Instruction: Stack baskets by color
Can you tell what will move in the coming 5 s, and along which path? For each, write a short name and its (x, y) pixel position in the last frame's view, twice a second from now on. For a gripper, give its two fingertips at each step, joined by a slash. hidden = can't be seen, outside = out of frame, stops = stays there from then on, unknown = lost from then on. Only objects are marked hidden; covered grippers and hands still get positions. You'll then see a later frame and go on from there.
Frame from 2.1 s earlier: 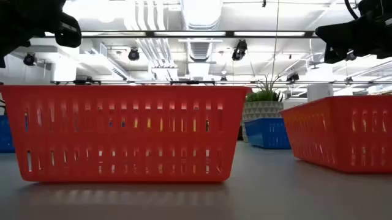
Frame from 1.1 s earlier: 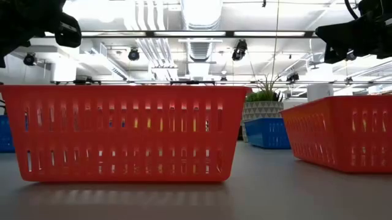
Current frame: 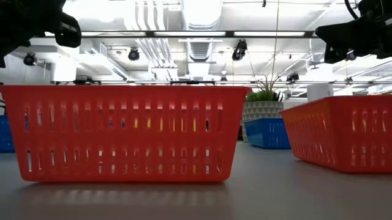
robot's right gripper: (313, 44)/(313, 44) (313, 44)/(313, 44) (313, 44)/(313, 44) (313, 44)/(313, 44) (313, 38)/(313, 38) (313, 38)/(313, 38) (311, 30)/(311, 30) (304, 7)/(304, 7) (284, 9)/(284, 9) outside (272, 7)/(272, 7)

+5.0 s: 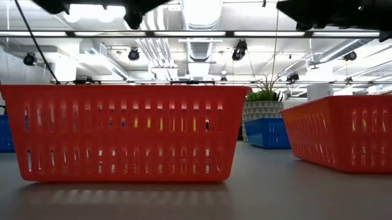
yellow plastic basket: (168, 132) (168, 132) (168, 132) (168, 132) (168, 132) (168, 132) (168, 132) (168, 121) (168, 82) (171, 102) (173, 117)
robot's left gripper: outside (197, 15)/(197, 15) outside outside outside outside outside outside (132, 2)/(132, 2) stops
robot's right gripper: (272, 7)/(272, 7) (262, 23)/(262, 23) (225, 46)/(225, 46) (202, 56)/(202, 56) (176, 69)/(176, 69) (173, 99)/(173, 99) (177, 135)/(176, 133) (175, 118)/(175, 118) (180, 75)/(180, 75) (179, 87)/(179, 87) (180, 113)/(180, 113)

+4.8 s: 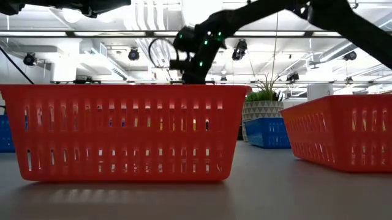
yellow plastic basket: (173, 115) (174, 120) (174, 125) stops
robot's left gripper: (131, 2)/(131, 2) (131, 1)/(131, 1) (131, 2)/(131, 2) outside (140, 2)/(140, 2) (152, 5)/(152, 5) (164, 26)/(164, 26) (170, 30)/(170, 30) (118, 65)/(118, 65) (23, 79)/(23, 79) (20, 93)/(17, 93)
robot's right gripper: (180, 107)/(180, 107) (180, 114)/(180, 114) (180, 115)/(180, 114) (193, 98)/(193, 98) (195, 78)/(195, 78) (217, 58)/(216, 58) (247, 30)/(246, 30) (272, 24)/(272, 24) (283, 18)/(283, 18) (283, 22)/(283, 22) (283, 24)/(283, 24)

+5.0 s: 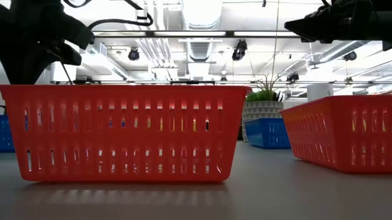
blue plastic basket: (7, 134) (7, 134) (7, 134) (7, 134) (43, 116) (102, 85) (122, 95) (118, 111) (115, 115) (112, 119) (112, 123)
robot's left gripper: (20, 93)/(17, 93) (12, 115)/outside (13, 126)/outside (7, 126)/outside (36, 108)/(35, 108) (112, 62)/(111, 62) (114, 89)/(114, 89) (109, 97)/(109, 97) (100, 101)/(100, 101) (100, 103)/(100, 103) (97, 107)/(97, 107)

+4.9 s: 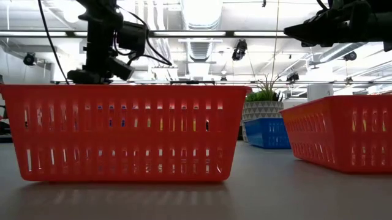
robot's left gripper: (96, 106)/(96, 106) (101, 107)/(101, 107) (101, 107)/(100, 108) (107, 102)/(106, 103) (153, 67)/(153, 66) (183, 40)/(183, 40) (181, 44)/(181, 45) (180, 46)/(179, 47) (181, 44)/(180, 44) (180, 40)/(179, 40) (178, 35)/(178, 35)
robot's right gripper: (282, 30)/(282, 30) (282, 30)/(282, 30) (282, 31)/(282, 31) (282, 32)/(282, 32) (276, 41)/(276, 41) (276, 19)/(276, 19) (272, 16)/(272, 16) (308, 37)/(308, 37) (331, 33)/(331, 33) outside/(367, 41) outside

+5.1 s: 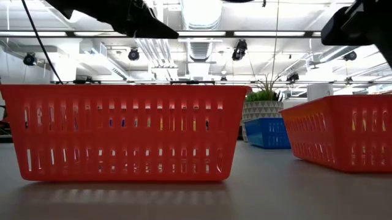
red plastic basket: (352, 134) (352, 134) (349, 130) (344, 92) (312, 28) (246, 29) (196, 29) (164, 38) (130, 64) (130, 64) (129, 69)
robot's left gripper: (178, 36)/(178, 36) (178, 35)/(178, 35) (178, 34)/(178, 34) (178, 25)/(178, 25) (157, 14)/(156, 13) (150, 8)/(149, 6) (147, 11)/(146, 9) stops
robot's right gripper: outside outside outside (377, 70)/(377, 70) (303, 3)/(303, 3) (228, 19)/(228, 19) outside outside outside/(137, 12) outside (155, 10)/(155, 10)

